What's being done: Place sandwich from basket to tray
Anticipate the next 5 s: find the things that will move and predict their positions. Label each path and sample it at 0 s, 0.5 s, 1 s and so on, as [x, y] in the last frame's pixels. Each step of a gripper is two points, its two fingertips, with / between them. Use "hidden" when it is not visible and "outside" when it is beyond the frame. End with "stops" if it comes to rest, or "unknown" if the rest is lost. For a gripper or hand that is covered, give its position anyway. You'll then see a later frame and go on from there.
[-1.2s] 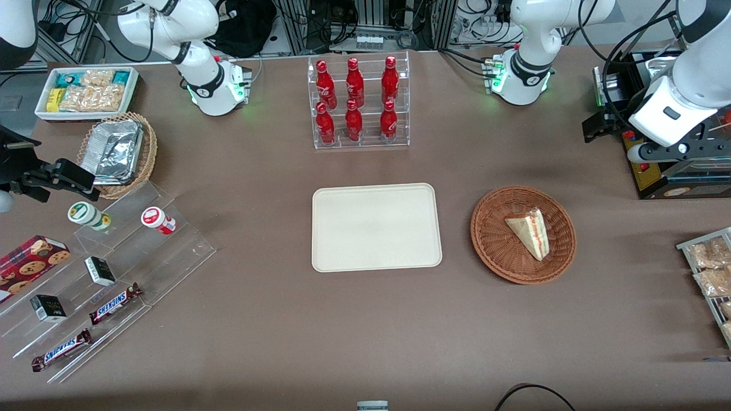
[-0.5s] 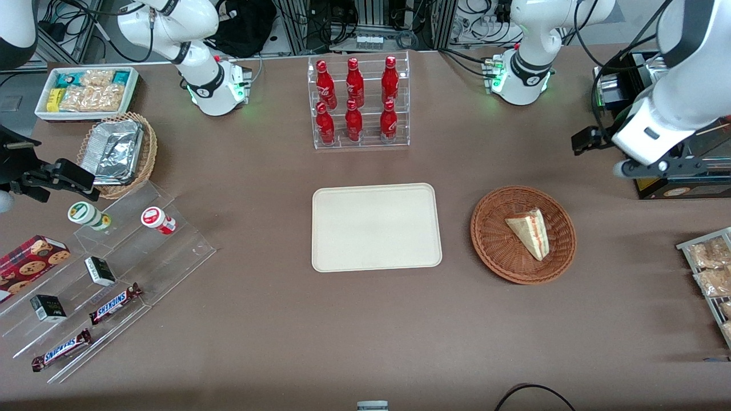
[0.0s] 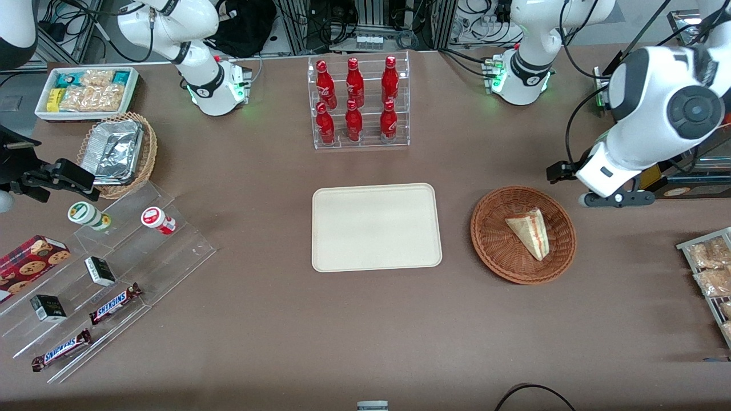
triangular sandwich: [530, 232] [530, 232] [530, 232] [530, 232] [530, 233] [531, 233] [530, 227] [507, 222] [458, 228] [414, 233] [385, 233]
gripper: [553, 181]/[592, 179] [538, 195]/[573, 193] [526, 214]/[557, 203] [522, 226]/[546, 208] [520, 229]/[542, 211] [524, 226]/[533, 218] [531, 214]/[535, 211] [504, 207]/[509, 205] [455, 210]/[460, 209] [409, 218]/[414, 217] [380, 220]/[384, 219]

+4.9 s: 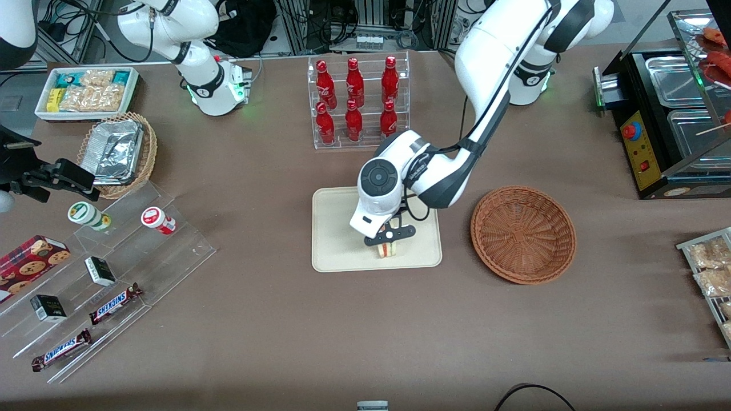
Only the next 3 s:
gripper: [381, 220]/[386, 218] [375, 220]/[379, 219] [363, 221]/[382, 216] [369, 210]/[401, 201] [420, 218]/[453, 207] [480, 209]/[517, 202] [528, 186]/[567, 184]

